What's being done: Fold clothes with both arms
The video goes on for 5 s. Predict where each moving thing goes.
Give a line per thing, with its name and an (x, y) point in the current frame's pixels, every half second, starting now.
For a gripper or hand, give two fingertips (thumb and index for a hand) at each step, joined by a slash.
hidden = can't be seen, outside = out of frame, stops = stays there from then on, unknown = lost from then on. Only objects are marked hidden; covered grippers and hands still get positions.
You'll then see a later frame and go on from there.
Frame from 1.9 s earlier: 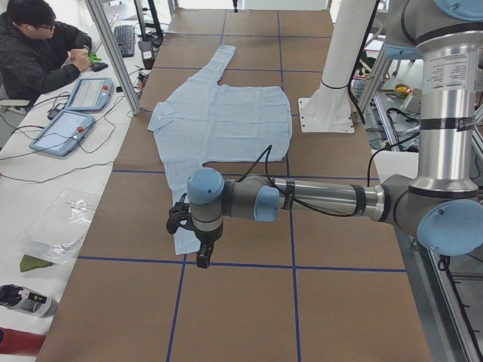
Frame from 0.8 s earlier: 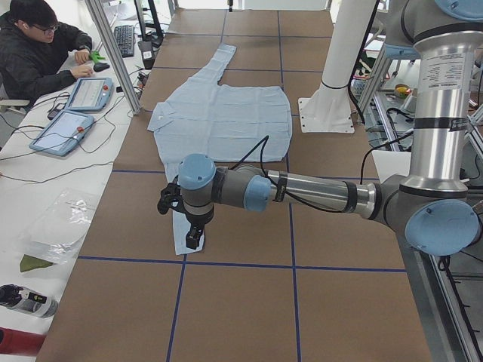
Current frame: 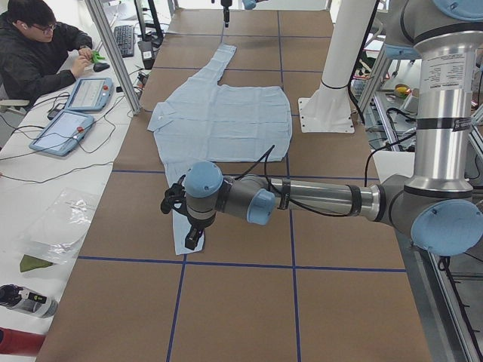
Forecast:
hand on the left: (85, 58)/(91, 60) (83, 62)/(88, 65) (80, 67)/(86, 70) (76, 68)/(83, 71) (72, 66)/(78, 69) (68, 64)/(73, 67) (68, 59)/(73, 62) (73, 52)/(78, 55) (77, 47)/(82, 50) stops
hand on the right: (85, 56)/(91, 57) (74, 58)/(80, 59) (63, 60)/(69, 60) outside outside outside outside outside outside outside outside
robot's right gripper: (226, 33)/(225, 27) (223, 43)/(221, 37) (223, 46)/(221, 40) (222, 47)/(221, 42) (223, 47)/(222, 43) (224, 48)/(223, 43) (224, 47)/(224, 46) (223, 46)/(223, 46) (220, 41)/(220, 41) (209, 39)/(209, 39) (202, 59)/(202, 59)

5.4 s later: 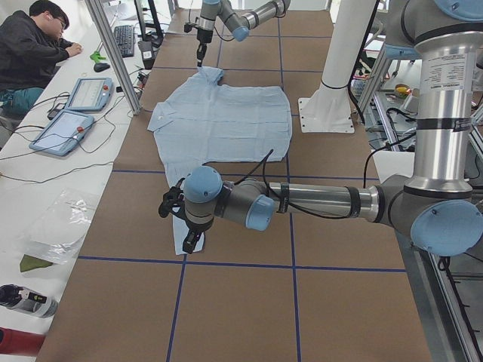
hand on the left: (77, 46)/(82, 49) (77, 46)/(82, 49) (77, 46)/(82, 49) (77, 46)/(82, 49) (77, 46)/(82, 49) (74, 46)/(79, 50) (71, 46)/(76, 51) (69, 47)/(75, 53) (85, 62)/(91, 64) stops
hand on the right: outside outside outside outside outside outside outside (58, 44)/(65, 45) (81, 59)/(88, 59) stops
robot's left gripper: (192, 247)/(204, 222) (192, 251)/(204, 226) (191, 258)/(203, 233) (191, 260)/(203, 235) (190, 259)/(202, 234) (186, 257)/(196, 231) (183, 267)/(187, 240) (191, 257)/(188, 233) (195, 252)/(191, 233) (198, 252)/(195, 236) (200, 254)/(197, 239)
robot's right gripper: (199, 69)/(199, 69) (199, 86)/(199, 86) (199, 101)/(199, 101) (200, 112)/(200, 112) (194, 118)/(194, 117) (192, 118)/(193, 111) (197, 101)/(199, 92) (212, 77)/(212, 67) (217, 67)/(215, 57) stops

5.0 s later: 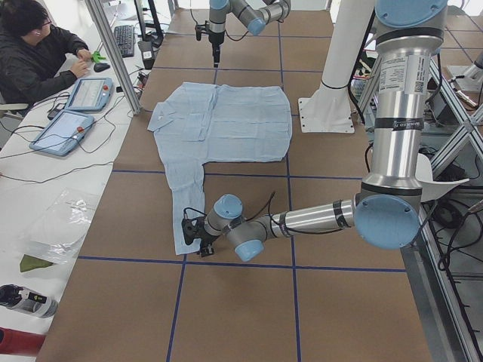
light blue shirt: (214, 136) (214, 136) (214, 136) (214, 136) (214, 136) (215, 133) (217, 130) (219, 127) stops
hand on the right: (84, 58)/(91, 58) (84, 57)/(91, 56) (84, 55)/(91, 54) (85, 55)/(92, 55) (85, 55)/(92, 55) (86, 55)/(93, 55) (88, 54)/(94, 54) (89, 53)/(96, 52) (91, 52)/(97, 51) (92, 49)/(98, 46) (93, 45)/(99, 42)
robot's left gripper: (200, 253)/(197, 239) (201, 254)/(198, 242) (200, 248)/(198, 240) (199, 247)/(198, 241) (197, 240)/(197, 239) (190, 212)/(190, 212) (174, 164)/(174, 163) (187, 116)/(187, 116) (205, 92)/(205, 91) (214, 86)/(214, 85) (215, 89)/(214, 89)
robot's right gripper: (217, 67)/(216, 57) (217, 67)/(216, 57) (217, 67)/(216, 57) (218, 67)/(217, 57) (219, 67)/(218, 57) (224, 64)/(222, 54) (229, 60)/(228, 50) (236, 55)/(235, 45) stops

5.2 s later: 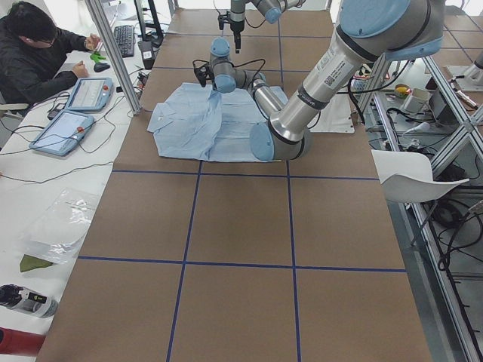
hand on the right: (94, 44)/(100, 40) (92, 46)/(98, 42) (91, 48)/(97, 45) (90, 50)/(96, 47) (85, 51)/(91, 51) stops
robot's left gripper: (216, 90)/(216, 90) (221, 93)/(221, 92) (226, 95)/(222, 87) (232, 103)/(227, 88) (239, 119)/(236, 103) (241, 134)/(238, 118) stops
robot's right gripper: (238, 53)/(237, 43) (238, 54)/(237, 44) (238, 55)/(237, 45) (238, 58)/(237, 49) (251, 73)/(251, 65) (266, 83)/(266, 75) (275, 87)/(274, 78) (278, 90)/(277, 80) (280, 91)/(279, 84) stops

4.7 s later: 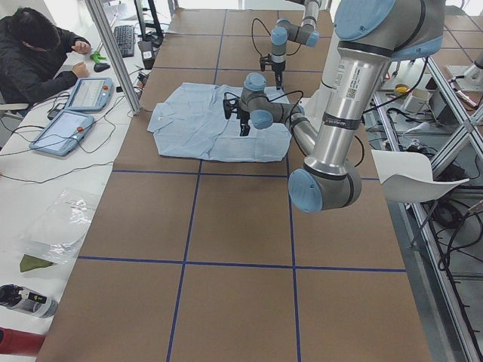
robot's left gripper: (241, 135)/(238, 120) (241, 135)/(238, 120) (241, 135)/(238, 120) (240, 136)/(237, 120) (245, 145)/(241, 129) (258, 158)/(254, 143) (271, 161)/(267, 148) (275, 161)/(272, 149) (279, 161)/(276, 150) (280, 162)/(277, 152) (279, 162)/(278, 157)

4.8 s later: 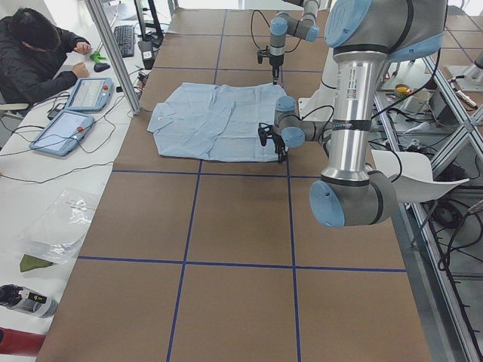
light blue shirt: (221, 124) (221, 123) (220, 123) (219, 123) (217, 122) (215, 122) (213, 122) (209, 122) (205, 121) (199, 121) (194, 121)
robot's left gripper: (280, 163)/(277, 155) (279, 161)/(278, 157) (278, 159)/(278, 159) (279, 154)/(279, 154) (276, 151)/(276, 151) (274, 151)/(274, 151) (274, 151)/(274, 151) (268, 146)/(267, 146) (247, 139)/(247, 139) (222, 131)/(222, 131) (197, 131)/(197, 131)
robot's right gripper: (275, 85)/(275, 85) (275, 85)/(275, 85) (274, 83)/(274, 83) (269, 80)/(269, 80) (266, 77)/(266, 77) (264, 75)/(264, 75) (262, 73)/(262, 73) (258, 70)/(258, 70) (248, 64)/(248, 64) (232, 60)/(232, 60) (213, 62)/(213, 62)

